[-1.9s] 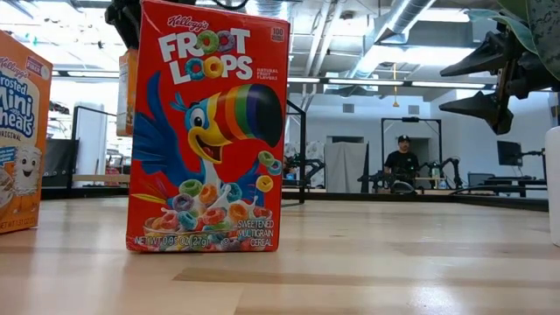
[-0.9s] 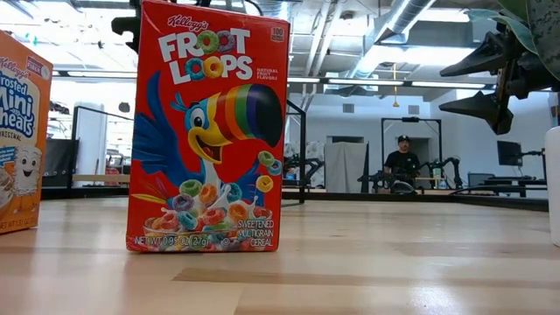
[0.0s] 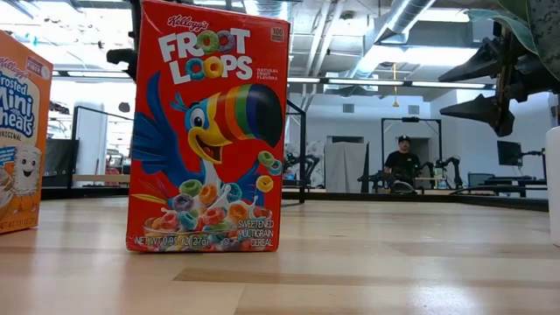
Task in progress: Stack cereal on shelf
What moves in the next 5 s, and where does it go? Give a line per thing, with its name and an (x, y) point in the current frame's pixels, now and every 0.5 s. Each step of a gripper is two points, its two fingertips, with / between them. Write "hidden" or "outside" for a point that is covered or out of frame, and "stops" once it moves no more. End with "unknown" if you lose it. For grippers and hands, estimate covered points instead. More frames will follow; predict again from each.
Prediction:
robot's left gripper: (158, 91)/(149, 91) (160, 98)/(152, 98) (163, 109)/(157, 109) (170, 108)/(165, 109) (168, 107)/(158, 109) (162, 99)/(157, 103) (153, 81)/(152, 83) (160, 28)/(167, 23) (130, 40)/(131, 40) (136, 42)/(136, 42) (135, 63)/(135, 63)
robot's right gripper: (441, 80)/(441, 112) (440, 82)/(441, 113) (438, 83)/(441, 114) (438, 83)/(441, 114) (438, 83)/(441, 114) (438, 83)/(441, 114) (438, 83)/(441, 114) (438, 83)/(441, 114) (438, 83)/(441, 114) (438, 83)/(441, 114) (440, 92)/(444, 121)

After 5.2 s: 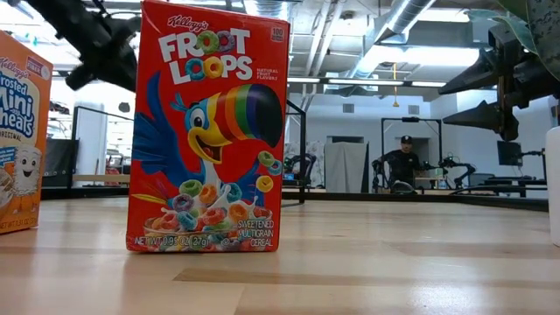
robot's left gripper: (147, 75)/(147, 75) (147, 91)/(147, 91) (153, 104)/(153, 104) (157, 111)/(157, 111) (152, 109)/(152, 109) (158, 112)/(158, 112) (162, 116)/(162, 116) (159, 117)/(159, 117) (154, 113)/(154, 113) (163, 124)/(163, 124) (162, 125)/(162, 125)

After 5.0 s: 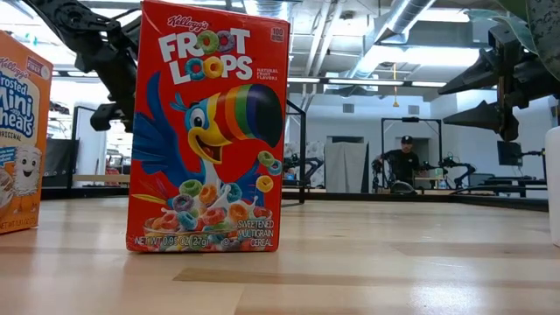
robot's left gripper: (162, 125)/(162, 125) (157, 121)/(157, 121) (172, 131)/(172, 131) (166, 133)/(166, 133) (161, 135)/(161, 135) (163, 132)/(163, 132) (162, 131)/(162, 131) (164, 124)/(164, 124) (155, 113)/(155, 113) (174, 46)/(174, 46) outside
robot's right gripper: (440, 92)/(444, 121) (440, 92)/(444, 121) (440, 92)/(444, 121) (440, 92)/(444, 121) (439, 93)/(444, 122) (439, 93)/(444, 122) (439, 93)/(444, 122) (439, 93)/(444, 122) (439, 93)/(444, 121) (436, 78)/(438, 108) (430, 90)/(434, 117)

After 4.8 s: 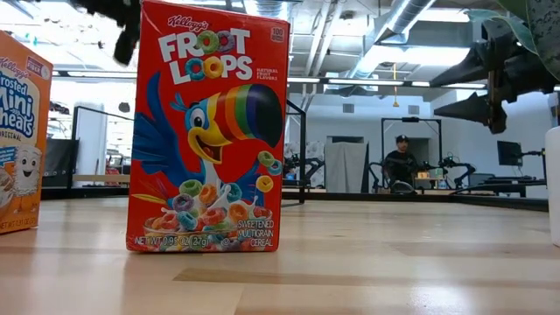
robot's left gripper: (189, 12)/(189, 12) outside outside outside outside outside outside outside outside outside outside
robot's right gripper: (432, 85)/(435, 113) (430, 94)/(434, 121) (430, 94)/(434, 121) (432, 101)/(437, 127) (432, 101)/(437, 127) (432, 101)/(437, 127) (434, 106)/(439, 130) stops

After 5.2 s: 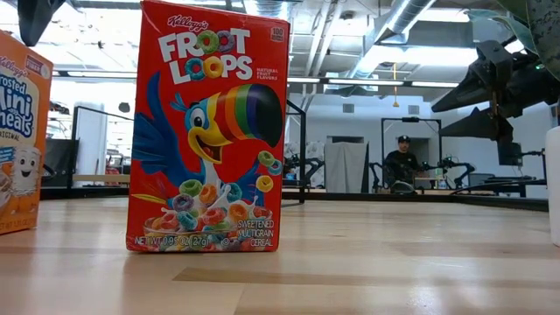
orange Mini-Wheats cereal box: (11, 131) (13, 132) (14, 133) (15, 133) (15, 133) (15, 133) (15, 133) (15, 133) (20, 134) (55, 118) (96, 99)
robot's left gripper: outside outside (58, 3)/outside outside outside outside (73, 7)/outside (67, 12)/outside (69, 26)/outside (75, 7)/outside (124, 18)/(108, 12)

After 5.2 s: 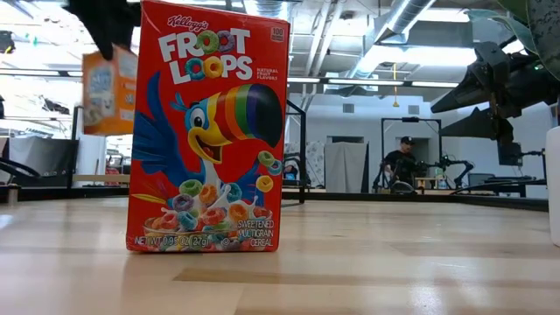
orange Mini-Wheats cereal box: (113, 91) (143, 110) (151, 133) (153, 147) hidden hidden hidden hidden hidden hidden hidden
robot's left gripper: (131, 41)/(117, 39) (150, 67)/(142, 66) (156, 97)/(148, 96) (156, 104)/(148, 103) (167, 103)/(160, 103) (166, 104)/(157, 104) (167, 105)/(157, 105) (165, 111)/(154, 111) (168, 110)/(151, 110) (168, 93)/(149, 92) (170, 65)/(165, 56)

